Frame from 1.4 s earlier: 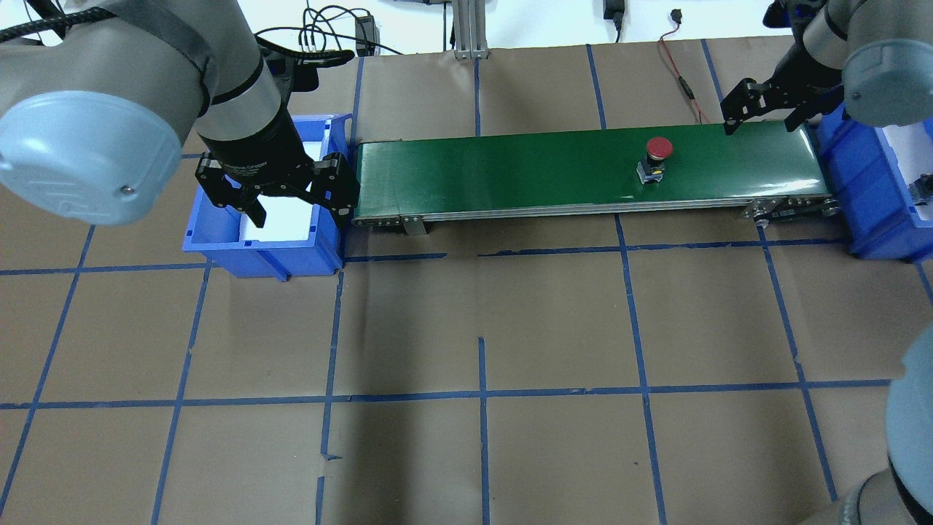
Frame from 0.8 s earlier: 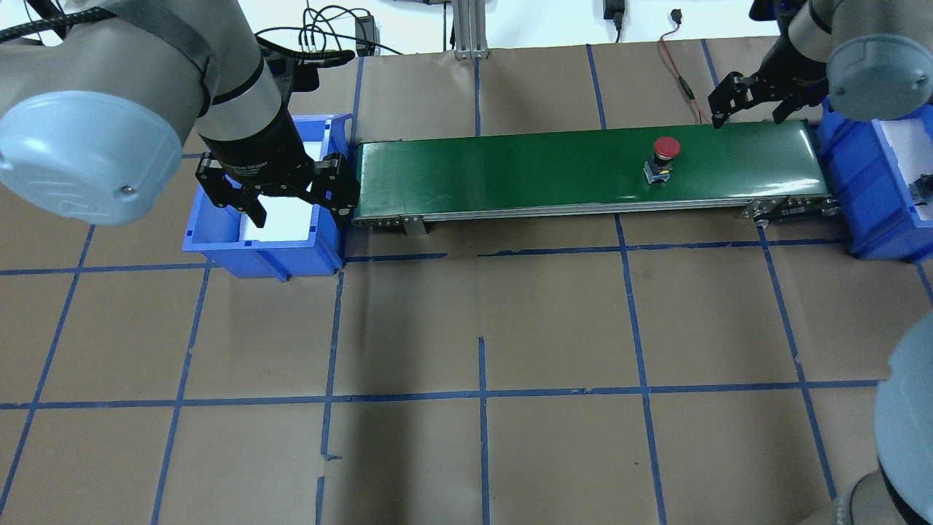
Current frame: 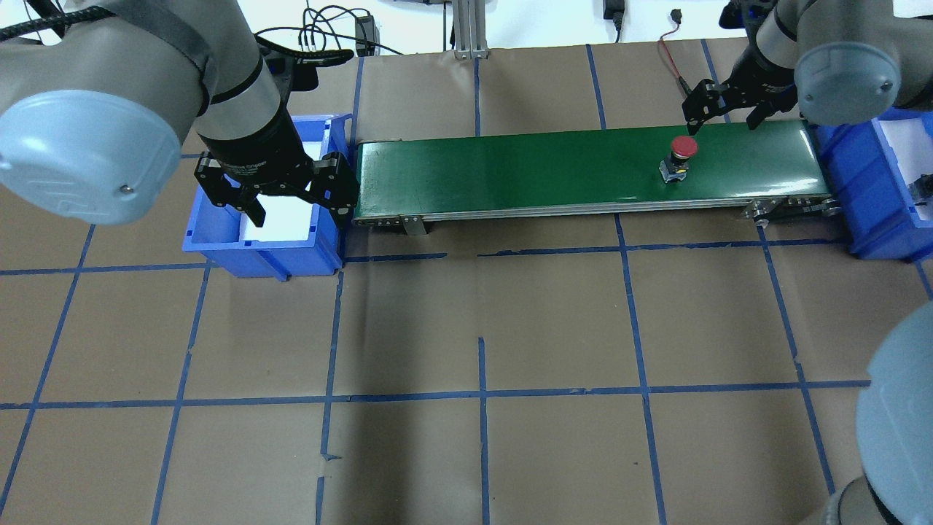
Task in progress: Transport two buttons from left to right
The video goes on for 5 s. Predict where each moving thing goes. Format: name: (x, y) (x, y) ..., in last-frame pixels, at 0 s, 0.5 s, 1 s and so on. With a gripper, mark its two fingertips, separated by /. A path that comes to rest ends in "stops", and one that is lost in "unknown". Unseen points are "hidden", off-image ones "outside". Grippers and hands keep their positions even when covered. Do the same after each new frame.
red push button: (678, 159) (687, 159) (695, 159) (698, 159) (735, 140) (861, 120) (926, 121) (929, 122) (915, 138) stops
robot's right gripper: (691, 130)/(746, 125) (674, 141)/(728, 135) (672, 153)/(722, 147) (686, 157)/(710, 154) (713, 135)/(732, 133) (841, 104)/(863, 101) outside outside (916, 131)/outside (906, 139)/(925, 140) (900, 132)/outside

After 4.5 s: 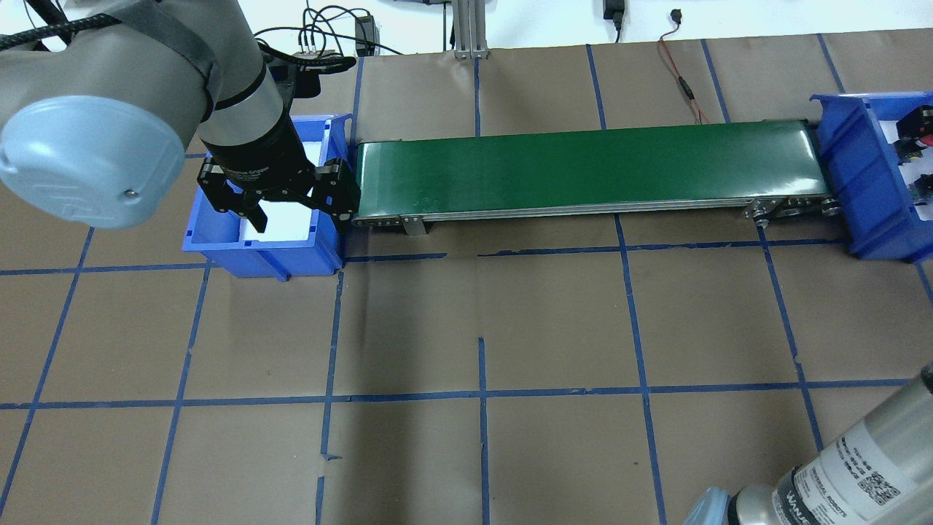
robot's left gripper: (268, 226)/(340, 227) (267, 225)/(340, 226) (267, 225)/(340, 226) (267, 225)/(340, 226) (266, 225)/(339, 226) (264, 220)/(337, 221) (263, 220)/(337, 220) (262, 216)/(336, 217) (253, 194)/(328, 193) (261, 183)/(333, 179) (254, 182)/(327, 179)
robot's right gripper: (906, 140)/(925, 140) (900, 133)/outside outside outside outside (837, 149)/(922, 145) (639, 166)/(713, 150) (637, 148)/(715, 138) (646, 135)/(725, 132) stops

